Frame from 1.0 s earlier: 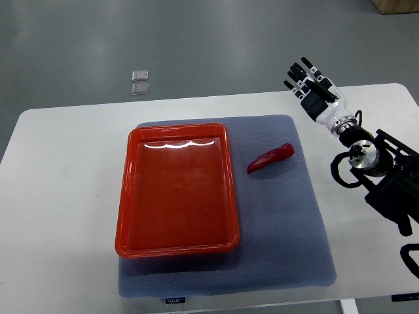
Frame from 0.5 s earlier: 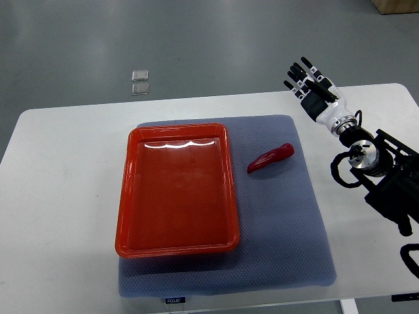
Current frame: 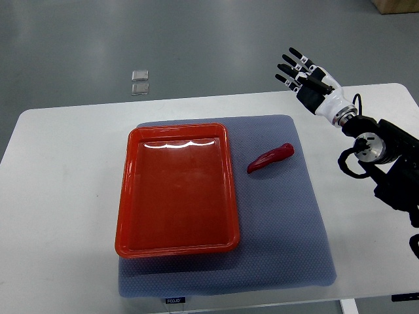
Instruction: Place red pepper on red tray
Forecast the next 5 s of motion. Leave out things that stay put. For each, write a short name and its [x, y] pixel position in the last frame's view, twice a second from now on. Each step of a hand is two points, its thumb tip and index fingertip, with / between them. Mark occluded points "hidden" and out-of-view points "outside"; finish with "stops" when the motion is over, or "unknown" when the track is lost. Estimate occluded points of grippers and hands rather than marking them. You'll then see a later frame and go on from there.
red pepper: [271, 158] [271, 158] [271, 158] [271, 158] [271, 158] [267, 151] [257, 107] [209, 124] [200, 150] [191, 164] [183, 175]
black and white robot hand: [300, 78]/[291, 49] [269, 135]/[241, 101] [274, 155]/[243, 129] [285, 167]/[255, 143] [287, 168]/[263, 148] [281, 155]/[266, 143] [274, 112]/[257, 98] [226, 129]/[209, 115] [216, 155]/[200, 141] [207, 169]/[191, 156] [199, 181]/[183, 165]

